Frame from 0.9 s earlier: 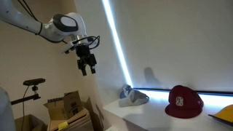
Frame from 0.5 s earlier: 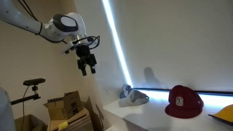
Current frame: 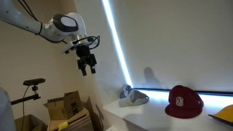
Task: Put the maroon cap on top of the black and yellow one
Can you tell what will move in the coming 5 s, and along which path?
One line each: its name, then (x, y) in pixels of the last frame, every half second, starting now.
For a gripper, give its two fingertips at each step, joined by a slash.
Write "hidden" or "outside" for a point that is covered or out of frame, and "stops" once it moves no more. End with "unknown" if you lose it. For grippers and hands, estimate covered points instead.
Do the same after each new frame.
gripper: (94, 74)/(85, 76) (89, 56)/(83, 57) (75, 27)/(73, 28) (62, 16)/(59, 18) (70, 27)/(68, 28) (87, 53)/(85, 53) (98, 61)/(98, 61) (108, 61)/(109, 61) (110, 60)/(111, 59) (143, 72)/(143, 68) (152, 78)/(153, 73)

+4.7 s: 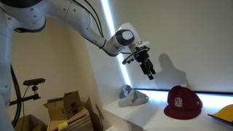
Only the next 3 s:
gripper: (152, 79)/(154, 74) (154, 80)/(157, 74) (167, 90)/(172, 80) (167, 90)/(174, 80) (175, 95)/(188, 88) (176, 95)/(187, 87) (178, 97)/(187, 88)

